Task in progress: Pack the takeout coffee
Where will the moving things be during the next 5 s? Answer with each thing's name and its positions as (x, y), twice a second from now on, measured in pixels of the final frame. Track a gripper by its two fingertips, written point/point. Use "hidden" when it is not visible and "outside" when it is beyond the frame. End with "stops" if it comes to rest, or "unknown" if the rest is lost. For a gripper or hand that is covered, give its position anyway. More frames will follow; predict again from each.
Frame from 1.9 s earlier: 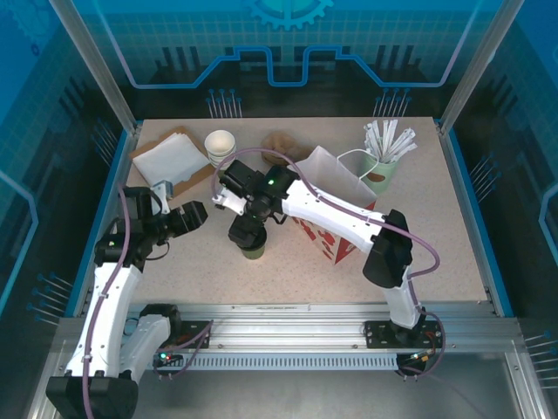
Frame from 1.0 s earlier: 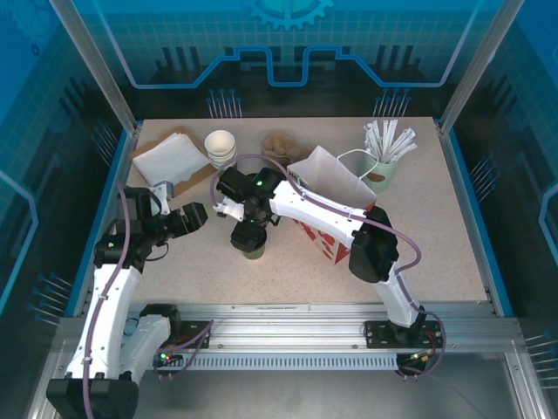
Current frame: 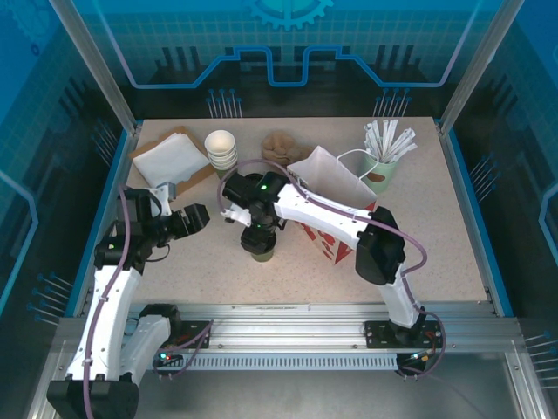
green coffee cup with black lid: (261, 245) (267, 248) (273, 252) (275, 248) (262, 218) (249, 188) (313, 141) (338, 173) (338, 189) (339, 192) (341, 195)
robot's left gripper: (186, 220)/(207, 213) (191, 219)/(210, 212) (191, 219)/(210, 212) (191, 219)/(210, 212) (189, 218)/(208, 212) (198, 200)/(217, 195) (244, 168)/(263, 167) (271, 161)/(291, 167) (275, 162)/(294, 169) (290, 154)/(308, 162) (294, 157)/(311, 165)
robot's right gripper: (255, 247)/(265, 228) (271, 257)/(282, 236) (272, 257)/(283, 236) (273, 255)/(283, 237) (257, 251)/(266, 231) (251, 205)/(263, 182) (322, 152)/(343, 136) (340, 180)/(360, 166) (336, 189)/(354, 175) (336, 193)/(353, 179) (335, 195)/(353, 181)

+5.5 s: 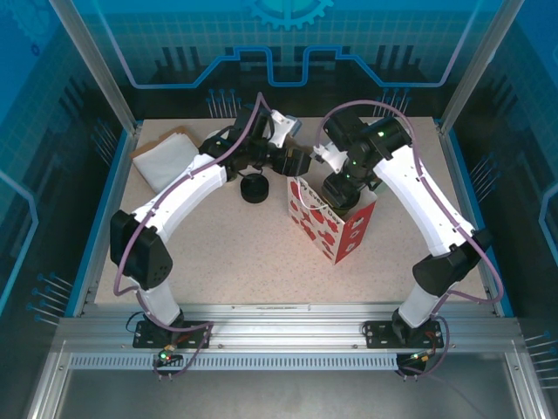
green coffee cup with black lid: (342, 197) (344, 204) (344, 207) (343, 209) stops
robot's left gripper: (293, 156)/(310, 164) (288, 150)/(306, 158) (285, 149)/(304, 157) (283, 148)/(302, 157) (281, 148)/(300, 156) (276, 147)/(295, 155) (268, 154)/(288, 163) (261, 157)/(282, 165) stops
robot's right gripper: (334, 198)/(351, 184) (337, 204)/(354, 191) (336, 209)/(352, 196) (334, 212)/(351, 200) (334, 218)/(350, 206) stops

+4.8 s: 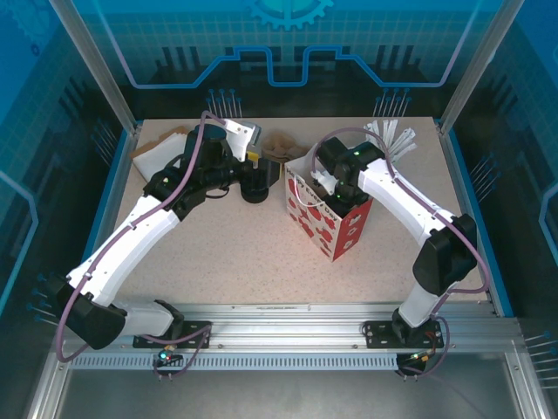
robot's right gripper: (331, 220)/(347, 209) (331, 220)/(347, 209) (332, 221)/(348, 210) (331, 222)/(347, 211) (330, 222)/(346, 211) (330, 223)/(346, 213) (330, 225)/(346, 214) (330, 226)/(346, 216) (328, 223)/(346, 210) (326, 216)/(346, 201) (323, 192)/(345, 177)

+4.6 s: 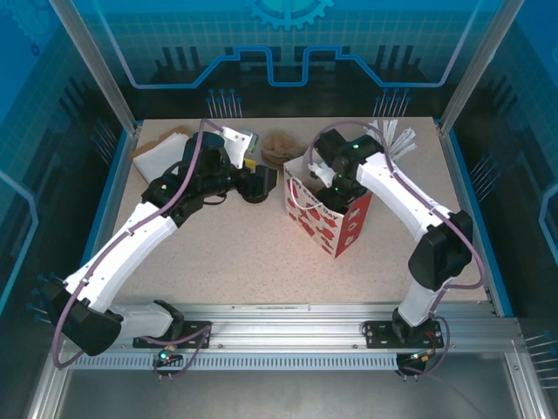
paper-wrapped straw: (393, 156) hidden hidden hidden hidden (393, 156) (393, 156) (392, 150) (392, 134) (357, 142) (330, 172)
robot's left gripper: (255, 165)/(277, 173) (255, 167)/(276, 175) (218, 168)/(241, 167) (194, 157)/(213, 149) (170, 157)/(185, 144) (185, 152)/(200, 141) (186, 152)/(201, 141) (186, 152)/(201, 141) (185, 154)/(200, 144) stops
robot's right gripper: (326, 213)/(346, 199) (322, 187)/(344, 172) (323, 165)/(349, 146) (322, 147)/(351, 132) (344, 134)/(375, 125) (395, 135)/(417, 138) (388, 149)/(401, 151) (388, 156)/(390, 156) (403, 132)/(403, 132) (376, 142)/(377, 142) (335, 166)/(337, 164)

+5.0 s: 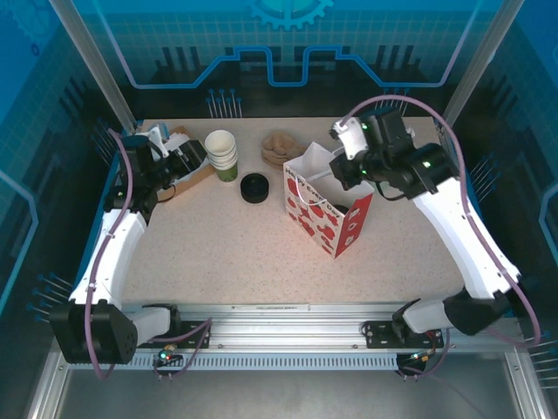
paper-wrapped straw: (330, 172) (323, 194) hidden hidden hidden hidden hidden hidden hidden hidden hidden
white napkin: (171, 162) (171, 162) (171, 162) (171, 162) (172, 162) (174, 161) (175, 160) (177, 159) (178, 157) (176, 154) (181, 147)
robot's left gripper: (187, 157)/(203, 147) (187, 160)/(204, 150) (183, 164)/(201, 153) (157, 166)/(176, 152) (159, 176)/(179, 164) (161, 178)/(179, 169) (166, 175)/(174, 172) (169, 173)/(169, 173) (163, 158)/(163, 158) (153, 140)/(154, 139) (164, 115)/(165, 115)
robot's right gripper: (334, 166)/(336, 165) (309, 174)/(318, 169) (315, 161)/(339, 145) (294, 169)/(316, 144) (294, 169)/(317, 143) (295, 171)/(319, 147) (295, 172)/(320, 148) (296, 172)/(320, 148) (296, 173)/(320, 149) (296, 173)/(320, 150) (269, 180)/(288, 154)

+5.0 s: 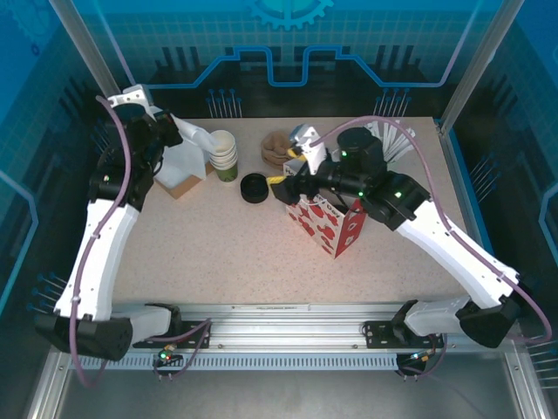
white napkin: (181, 147) (205, 155) (215, 155) (218, 161) (217, 161) (245, 161) (272, 161) (297, 154) (319, 138) (333, 131) (337, 137)
robot's left gripper: (164, 115)/(164, 115) (195, 126)/(196, 126) (207, 131)/(207, 131) (208, 132)/(208, 132) (209, 132)/(210, 132) (212, 132)/(212, 132) (208, 133)/(221, 133) (211, 135)/(225, 136) (214, 137)/(228, 137) stops
robot's right gripper: (270, 180)/(290, 154) (229, 194)/(237, 176) (234, 186)/(243, 169) (242, 186)/(249, 170) (239, 175)/(246, 163) (241, 168)/(241, 168) (282, 153)/(282, 153) (333, 117)/(334, 117) (349, 101)/(349, 101) (358, 90)/(358, 90) (352, 99)/(353, 99)

